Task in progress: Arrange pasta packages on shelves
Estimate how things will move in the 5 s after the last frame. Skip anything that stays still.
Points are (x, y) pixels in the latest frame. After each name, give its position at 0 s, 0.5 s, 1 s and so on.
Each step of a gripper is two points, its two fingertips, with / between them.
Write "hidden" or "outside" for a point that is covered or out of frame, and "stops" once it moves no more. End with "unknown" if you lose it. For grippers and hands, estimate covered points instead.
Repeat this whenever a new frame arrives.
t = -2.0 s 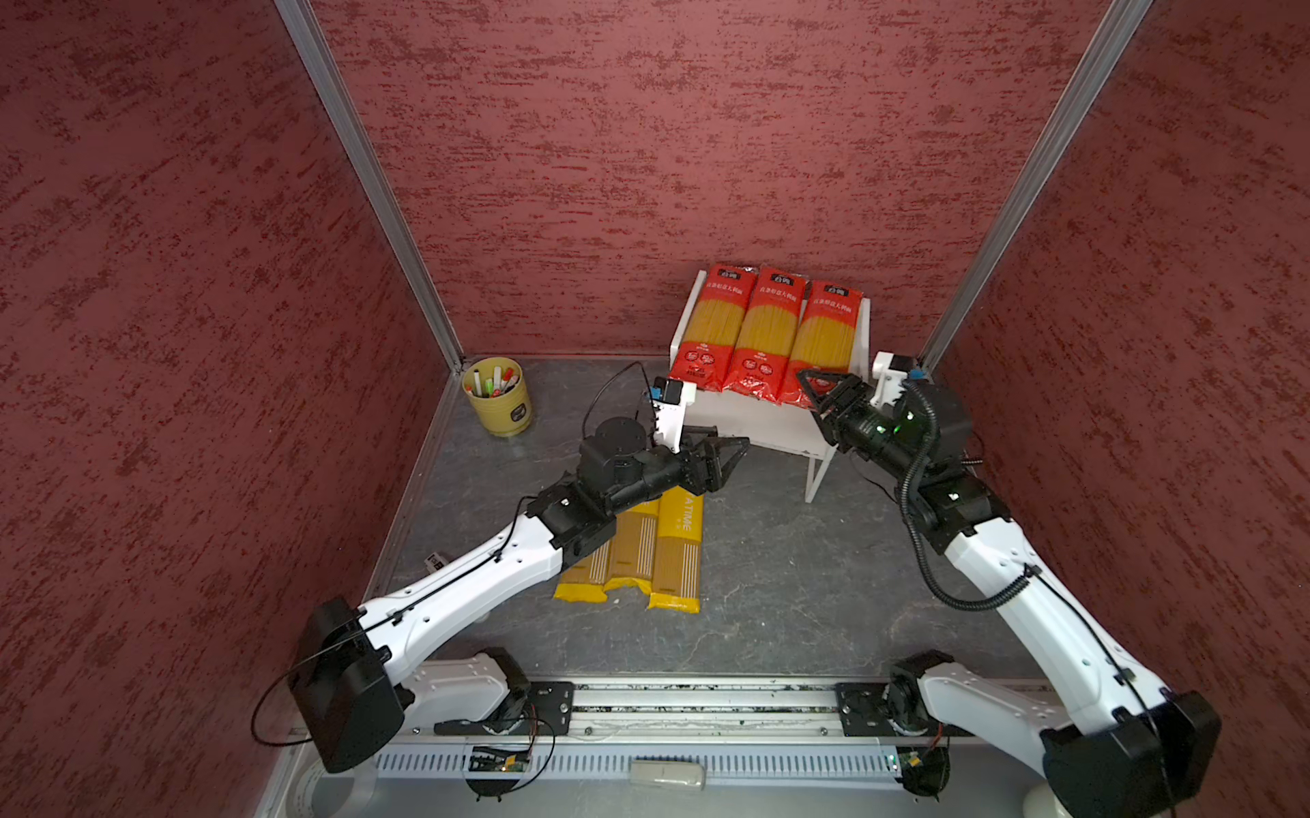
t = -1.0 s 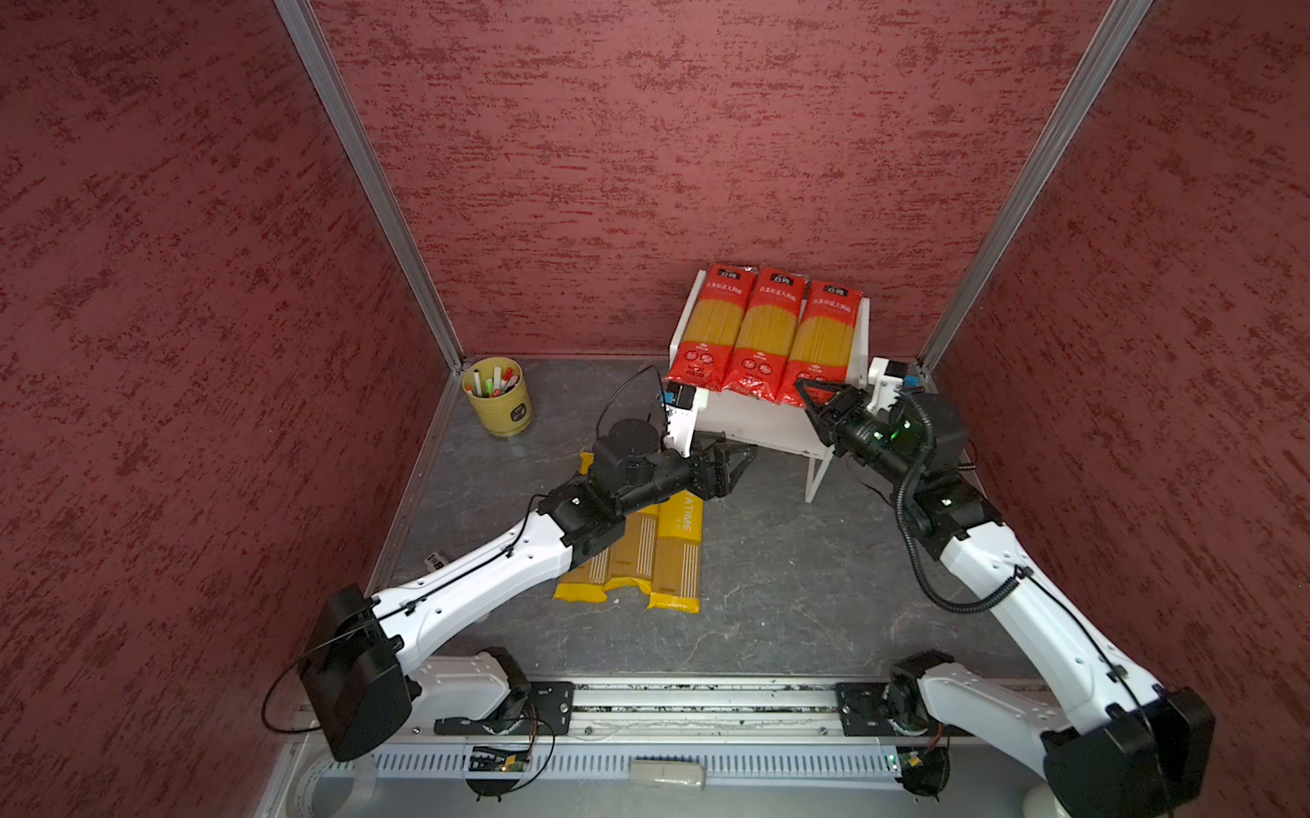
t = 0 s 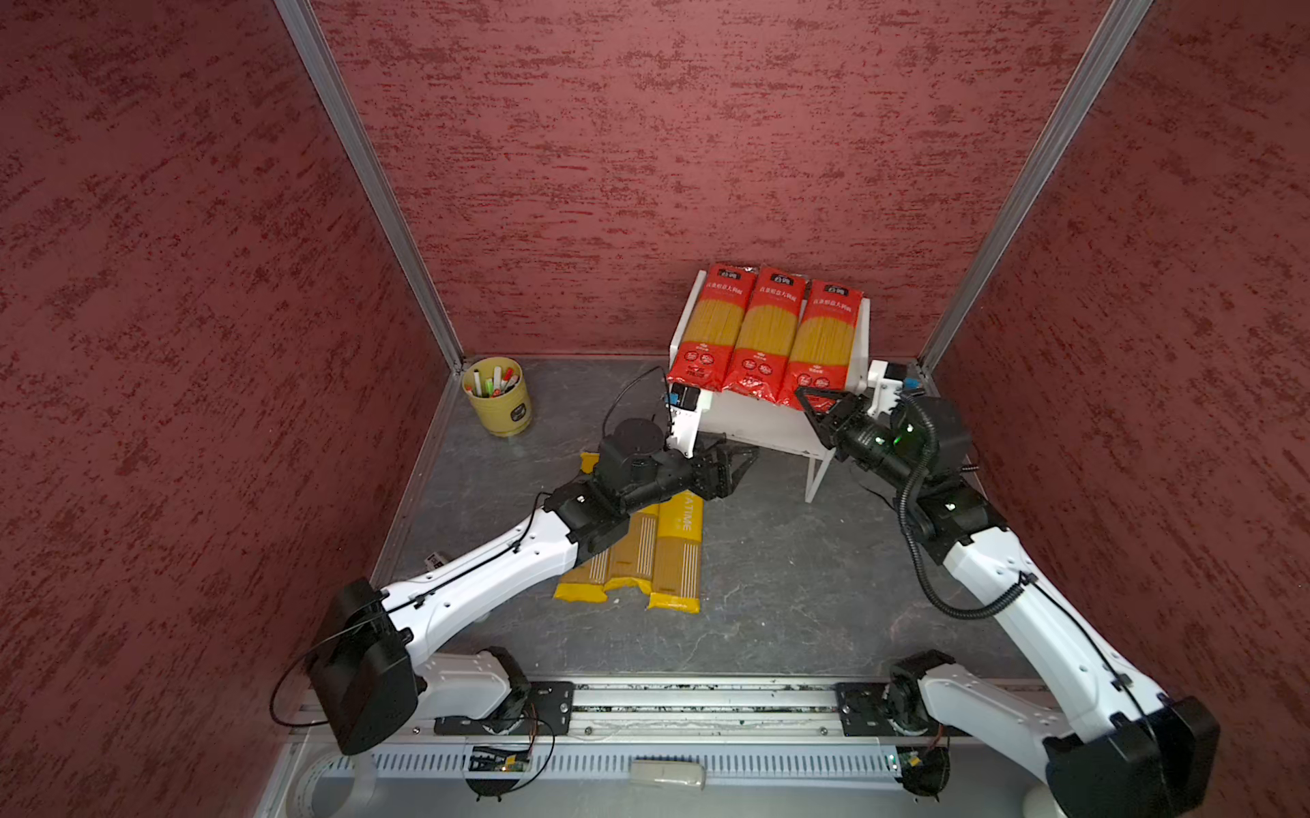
robot's left gripper: (726, 438)/(756, 451) (720, 434)/(749, 446) (685, 450)/(715, 458) (657, 509)/(688, 512) (648, 534)/(679, 530) (643, 548)/(674, 540) (647, 548)/(676, 538) (627, 524)/(652, 514) (641, 539)/(665, 530) (642, 542)/(666, 533) (658, 549)/(672, 545)
robot's right gripper: (796, 392)/(798, 397) (790, 397)/(792, 402) (777, 441)/(785, 453) (719, 525)/(736, 530) (708, 548)/(725, 556) (697, 540)/(713, 551) (687, 536)/(700, 548) (689, 539)/(694, 543) (681, 533)/(694, 543) (698, 527)/(712, 538) (686, 535)/(692, 540)

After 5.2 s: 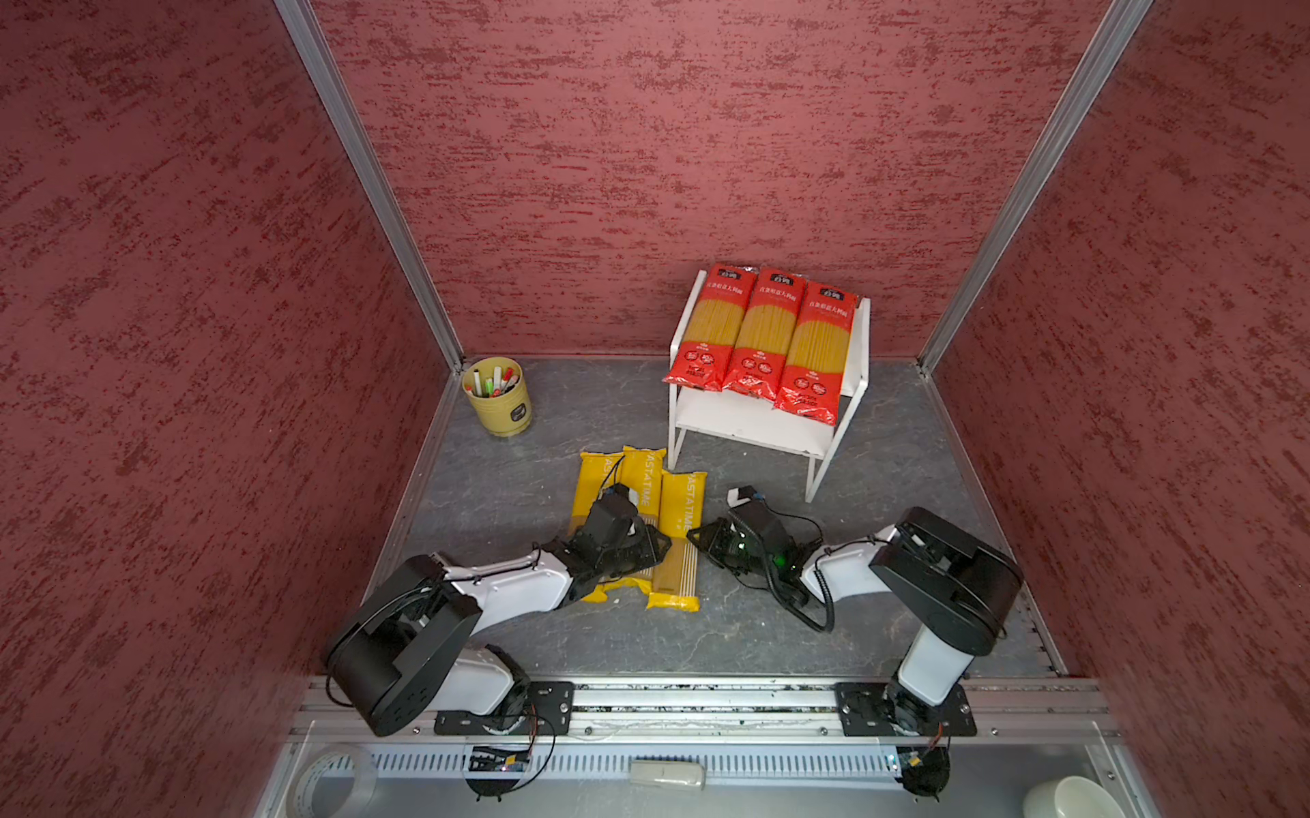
yellow spaghetti package: (678, 542) (694, 550) (677, 525) (667, 509) (663, 506) (659, 507) (658, 506) (659, 507) (665, 513) stops
robot's left gripper: (657, 548)/(670, 543) (630, 510)/(648, 503) (629, 495)/(651, 488) (641, 491)/(665, 487) (637, 485)/(663, 485) (634, 477)/(654, 478) (633, 484)/(651, 487) (642, 481)/(660, 485) (641, 475)/(657, 477) (634, 472)/(652, 471) (674, 484)/(690, 485)
robot's right gripper: (688, 535)/(691, 537) (700, 544)/(702, 545) (683, 521)/(685, 521) (676, 507)/(677, 507) (671, 503)/(672, 503) (668, 505)/(669, 505) (664, 505)/(665, 505) (666, 504)/(666, 504) (669, 510)/(670, 509) (681, 517)/(682, 516) (684, 510)/(685, 509)

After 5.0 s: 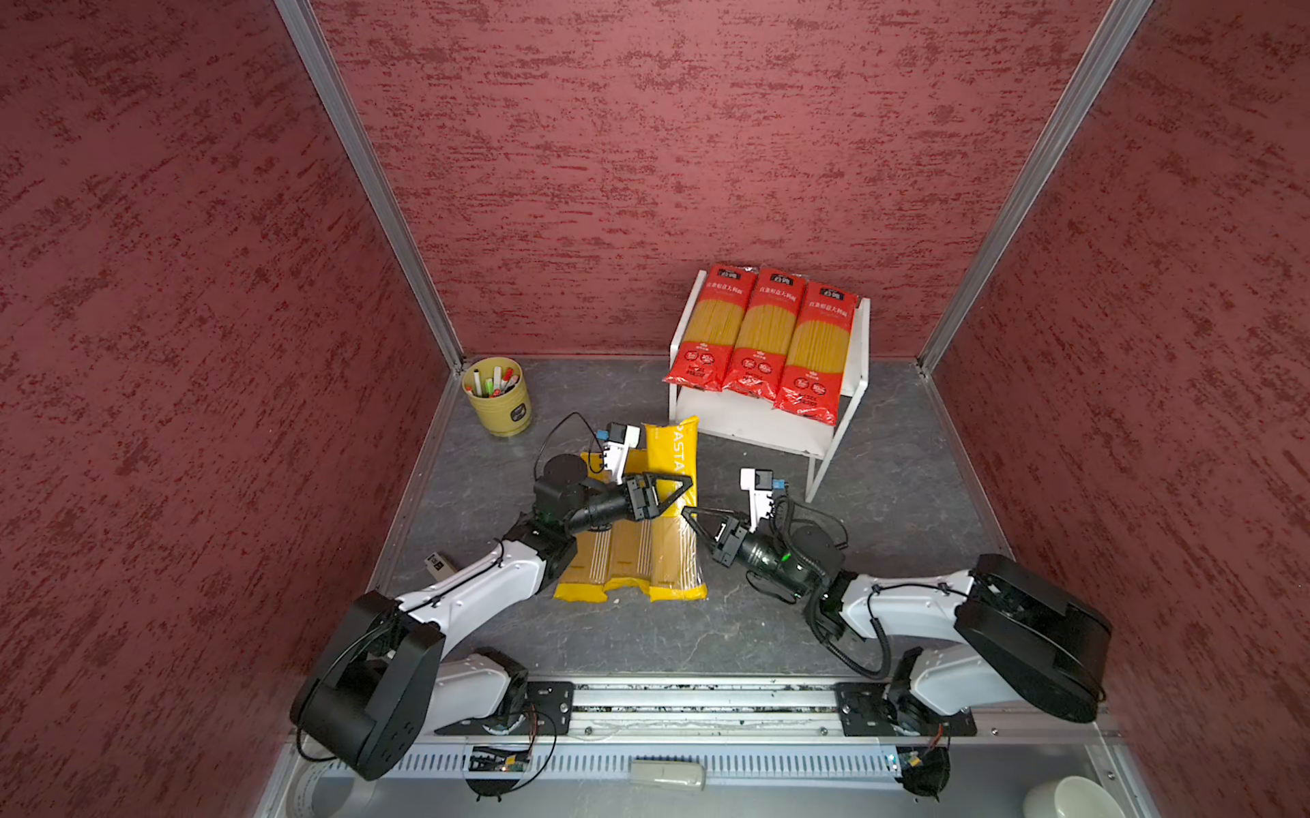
yellow spaghetti package: (673, 509) (673, 503) (673, 491) (684, 477) (694, 470) (706, 469) (722, 468) (738, 465) (737, 449) (723, 420) (723, 404)
robot's left gripper: (675, 481)/(690, 482) (680, 470)/(685, 471) (678, 463)/(682, 461) (683, 434)/(687, 431) (698, 435)/(703, 431) (678, 438)/(689, 428) (652, 443)/(667, 432) (650, 458)/(668, 447) (653, 465)/(674, 456) (639, 471)/(657, 459) (650, 476)/(668, 463)
robot's right gripper: (684, 509)/(684, 509) (685, 504)/(686, 504) (693, 508)/(698, 507) (694, 530)/(701, 528) (694, 522)/(696, 522) (701, 529)/(703, 529) (712, 520)/(715, 521) (727, 518)/(730, 519) (732, 510)/(735, 511) (692, 455)/(695, 459) (700, 443)/(706, 454)

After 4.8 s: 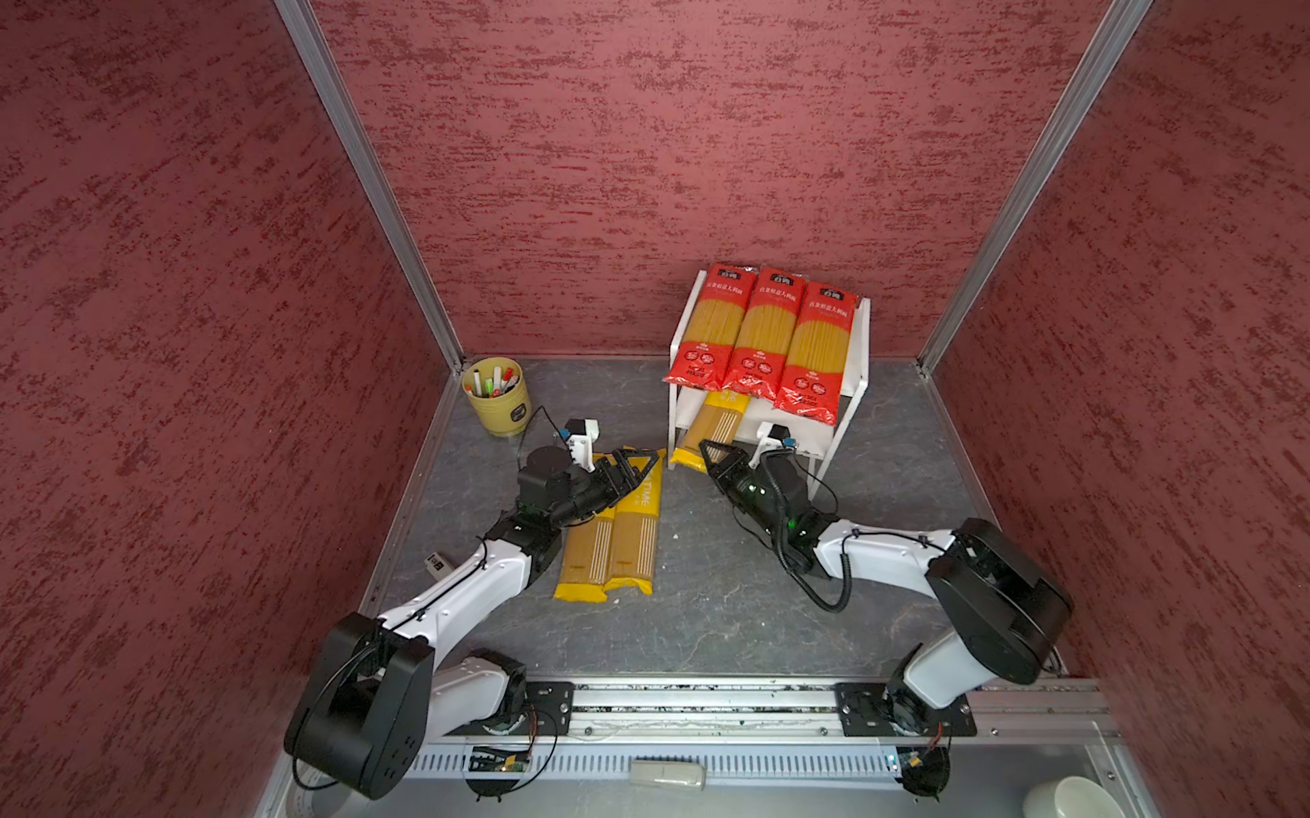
robot's left gripper: (640, 470)/(657, 456) (661, 473)/(679, 460) (687, 459)/(704, 447) (701, 450)/(707, 445) (703, 432)/(709, 426) (693, 432)/(704, 421) (698, 445)/(708, 436) (699, 437)/(703, 433) (675, 448)/(690, 434) (615, 511)/(637, 497) (612, 536)/(624, 527)
robot's right gripper: (702, 443)/(705, 448) (708, 456)/(713, 467) (709, 460)/(711, 463) (709, 460)/(713, 467) (722, 467)/(725, 476) (723, 481)/(727, 489) (728, 489)/(733, 498) (729, 493)/(735, 502) (707, 516)/(715, 525) (658, 517)/(671, 528) (653, 528)/(668, 540)

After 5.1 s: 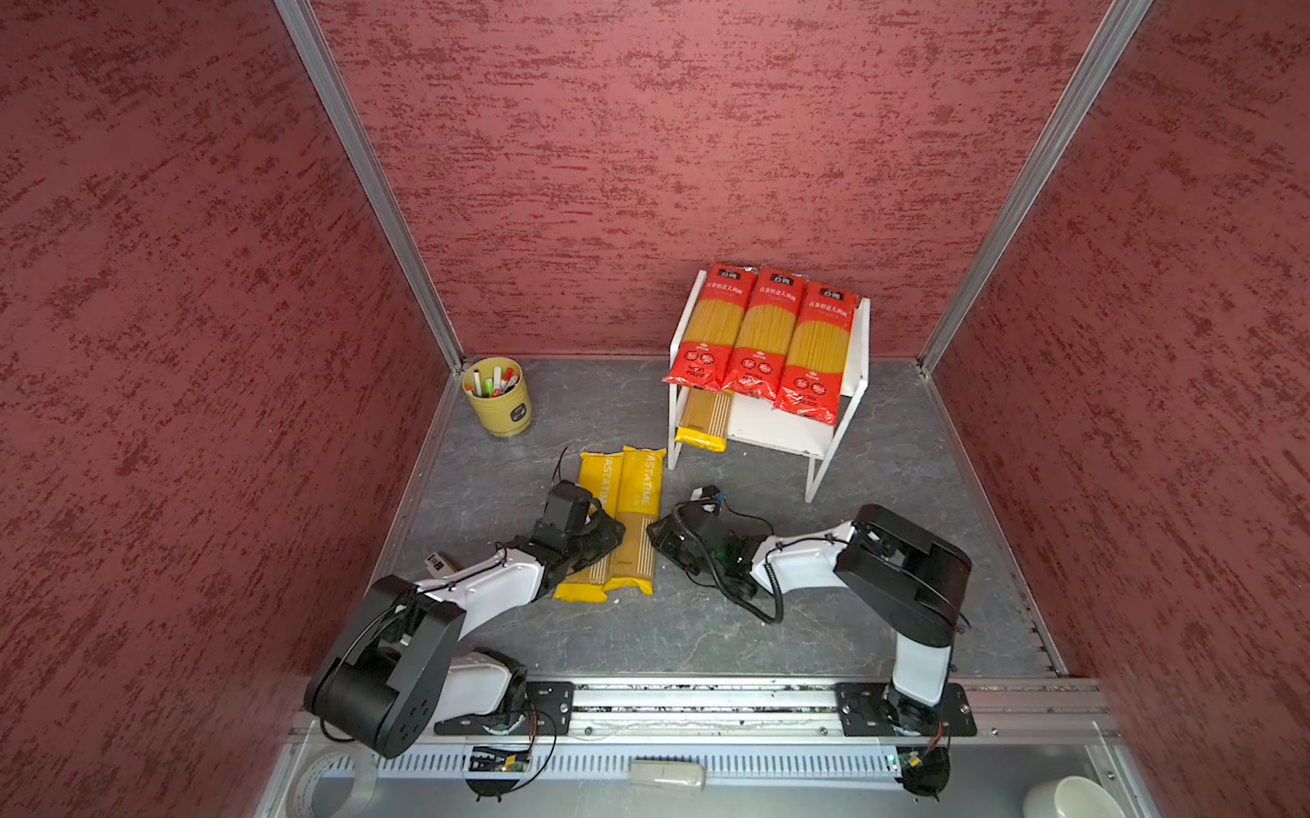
yellow spaghetti package: (635, 521) (635, 515) (645, 526) (651, 528) (665, 520) (680, 513) (699, 502) (716, 491) (725, 479) (735, 468) (730, 461)
robot's left gripper: (613, 536)/(624, 528) (615, 528)/(619, 525) (594, 499)/(603, 491) (599, 483)/(617, 471) (628, 482)/(652, 474) (653, 475)/(679, 474) (670, 492)/(694, 491) (691, 481)/(713, 479) (715, 460)/(733, 458) (724, 462)/(739, 460) (728, 454)/(734, 452)
robot's right gripper: (649, 528)/(664, 540) (639, 525)/(643, 527) (646, 532)/(648, 532) (657, 535)/(659, 535) (675, 533)/(676, 533) (691, 526)/(692, 525) (711, 521)/(712, 521) (730, 499)/(730, 499) (741, 482)/(741, 482) stops

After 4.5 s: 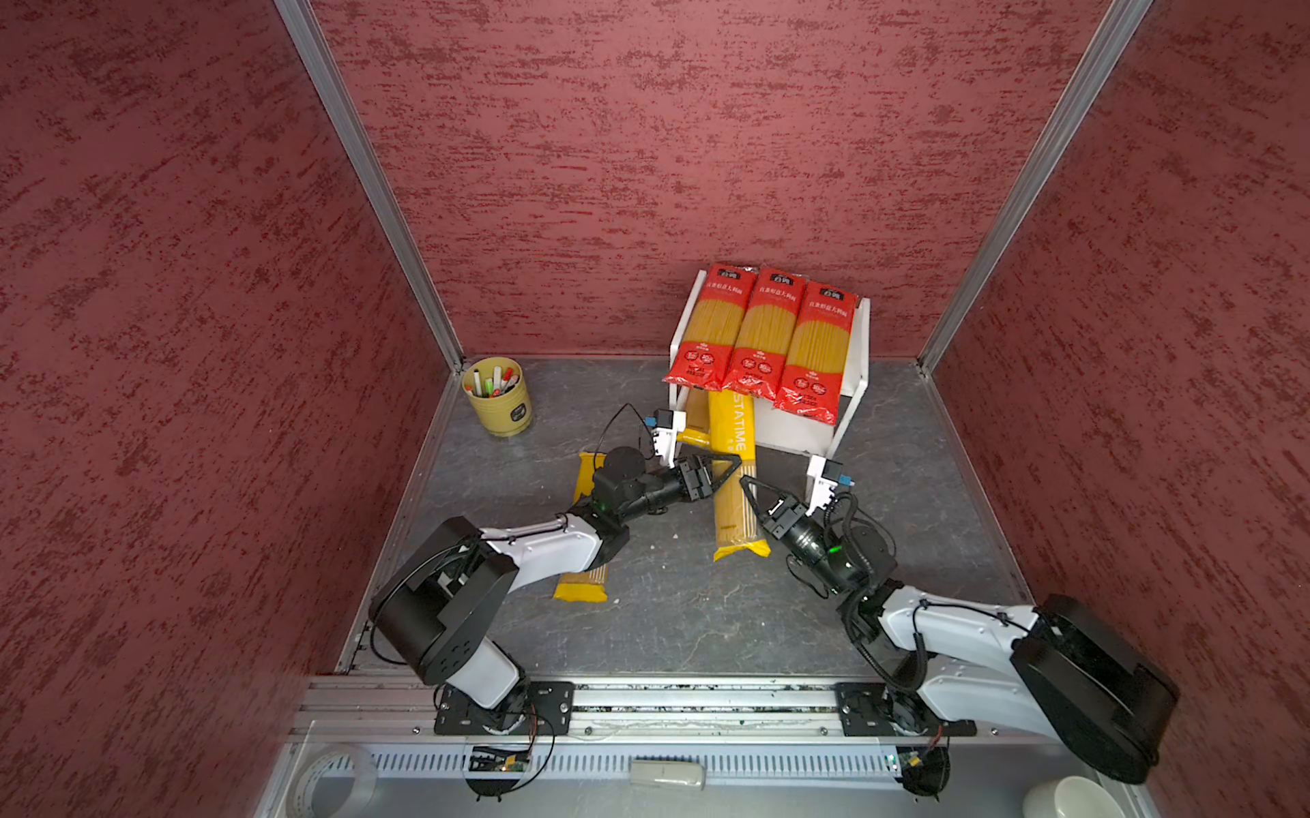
yellow spaghetti package: (735, 468) (730, 461) (725, 453) (729, 439) (737, 426) (747, 419) (751, 400) stops
robot's left gripper: (724, 462)/(739, 460) (728, 454)/(734, 452) (723, 441)/(724, 440) (725, 418)/(727, 417) (725, 419)/(730, 415) (706, 420)/(722, 409) (657, 451)/(676, 441) (654, 466)/(673, 456) (655, 469)/(674, 458) (572, 492)/(596, 472) (552, 542)/(579, 517)
robot's right gripper: (744, 477)/(744, 478) (746, 475)/(746, 476) (746, 480)/(754, 488) (726, 481)/(732, 488) (732, 478)/(733, 481) (736, 466)/(738, 469) (739, 439)/(742, 444) (745, 451)/(750, 458) (745, 436)/(746, 437) (716, 477)/(725, 489) (633, 513)/(649, 526)

